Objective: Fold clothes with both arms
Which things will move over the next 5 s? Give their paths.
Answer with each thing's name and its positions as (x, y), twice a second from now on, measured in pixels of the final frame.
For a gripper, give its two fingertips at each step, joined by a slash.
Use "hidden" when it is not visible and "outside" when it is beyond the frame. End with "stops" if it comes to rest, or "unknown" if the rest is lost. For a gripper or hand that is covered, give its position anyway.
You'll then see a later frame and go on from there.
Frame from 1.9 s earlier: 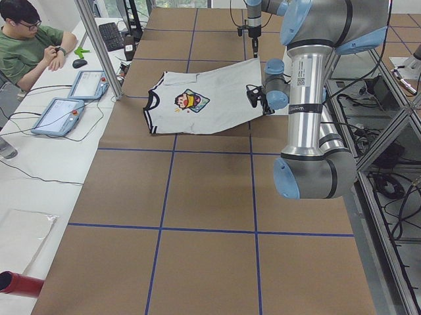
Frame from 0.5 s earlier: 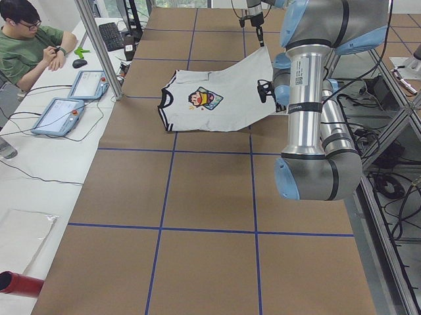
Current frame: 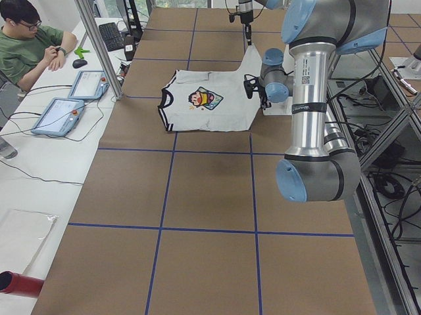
white printed T-shirt: (213, 99) (209, 99) (204, 100) (199, 100) (197, 99) (195, 99) (193, 100) stops
robot's left gripper: (265, 108)/(265, 108) (243, 106)/(242, 106) (223, 110)/(223, 110) (210, 109)/(210, 108) (199, 109)/(199, 108) (187, 111)/(187, 110) (177, 119)/(176, 119) (173, 122)/(173, 122) (172, 124)/(172, 124) (171, 122)/(171, 121) (171, 120)/(171, 118)
robot's right gripper: (252, 46)/(252, 45) (232, 46)/(233, 46) (211, 46)/(212, 46) (200, 48)/(200, 48) (192, 47)/(193, 47) (185, 49)/(185, 49) (179, 53)/(179, 53) (176, 56)/(176, 56) stops

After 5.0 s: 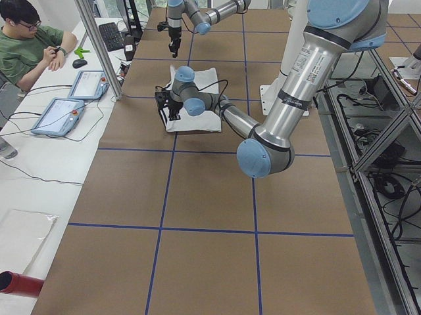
white printed T-shirt: (191, 100) (191, 100) (191, 100) (191, 100) (191, 100) (192, 99) (199, 94) (205, 88) (215, 84) (225, 80) (234, 77)
robot's left gripper: (171, 121)/(171, 118) (173, 124)/(170, 114) (174, 122)/(170, 108) (175, 118)/(171, 104) (175, 118)/(171, 104) (175, 118)/(171, 104) (175, 118)/(171, 104) (175, 118)/(171, 104) (175, 117)/(171, 102) (176, 114)/(172, 100) (191, 108)/(187, 93)
robot's right gripper: (175, 58)/(176, 57) (175, 59)/(179, 55) (193, 59)/(196, 54) (209, 67)/(211, 61) (212, 72)/(214, 67) (212, 72)/(213, 70) (215, 67)/(215, 67) (228, 53)/(228, 53) (254, 49)/(254, 49) (269, 52)/(268, 50) (257, 54)/(255, 48)

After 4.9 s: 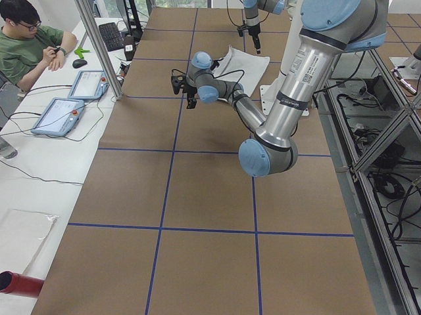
white printed T-shirt: (234, 77) (234, 77) (234, 77) (234, 77) (234, 77) (234, 77) (233, 77) (228, 80) (220, 87) (212, 92) (204, 95)
robot's left gripper: (185, 109)/(182, 95) (222, 103)/(216, 90) (241, 106)/(234, 95) (245, 109)/(238, 99) (244, 110)/(239, 102) (243, 108)/(240, 103) (241, 105)/(241, 105) (229, 105)/(229, 105) (207, 108)/(207, 107) (182, 112)/(182, 112) (159, 109)/(159, 108)
robot's right gripper: (261, 54)/(259, 49) (239, 47)/(239, 42) (230, 45)/(231, 41) (230, 45)/(231, 41) (230, 45)/(231, 41) (230, 45)/(230, 41) (229, 45)/(230, 41) (228, 45)/(229, 41) (225, 47)/(226, 43) stops

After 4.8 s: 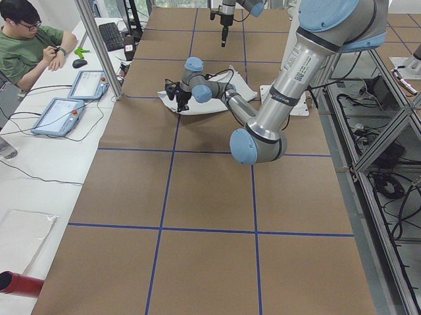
white printed T-shirt: (209, 94) (199, 97) (190, 99) stops
robot's left gripper: (169, 110)/(169, 110) (152, 105)/(152, 104) (147, 105)/(146, 99) (152, 112)/(151, 99) (168, 107)/(167, 92) (174, 106)/(173, 91) (176, 106)/(174, 91) (176, 106)/(175, 91) (176, 106)/(175, 91) (178, 105)/(177, 91) (181, 104)/(179, 89)
robot's right gripper: (223, 47)/(224, 43) (223, 47)/(224, 43) (220, 51)/(221, 46) (212, 62)/(213, 55) (209, 79)/(209, 71) (214, 88)/(212, 78) (216, 88)/(214, 77) (217, 88)/(215, 77) (217, 87)/(215, 77) (217, 84)/(214, 74) (216, 76)/(213, 65)

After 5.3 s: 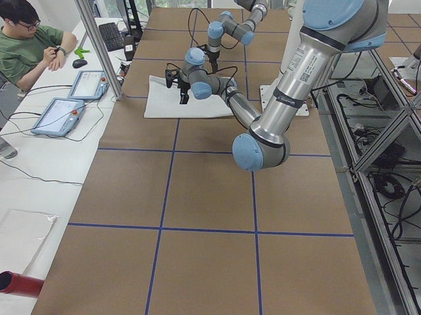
robot's left gripper: (181, 104)/(179, 89) (181, 105)/(179, 90) (181, 106)/(179, 91) (181, 105)/(180, 90) (184, 104)/(182, 89) (205, 103)/(200, 89) (237, 110)/(229, 97) (241, 115)/(234, 105) (237, 115)/(231, 107) stops
robot's right gripper: (213, 74)/(210, 63) (203, 82)/(200, 71) (200, 87)/(197, 76) (196, 80)/(194, 70) (196, 69)/(193, 59) (200, 65)/(198, 57) (206, 63)/(206, 58) (208, 65)/(208, 59) stops

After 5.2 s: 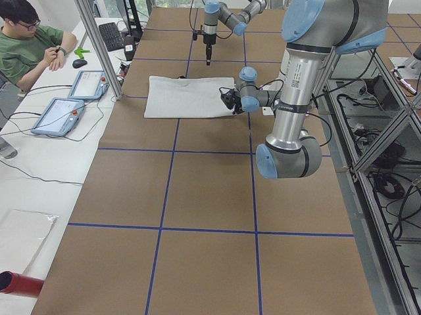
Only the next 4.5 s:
robot's left gripper: (234, 114)/(231, 109) (233, 110)/(233, 110) (233, 105)/(232, 104) stops
robot's right gripper: (209, 66)/(208, 60) (209, 66)/(209, 61) (214, 74)/(216, 68) (221, 81)/(226, 75) (226, 84)/(233, 77) (230, 87)/(236, 79) (230, 88)/(236, 80) stops

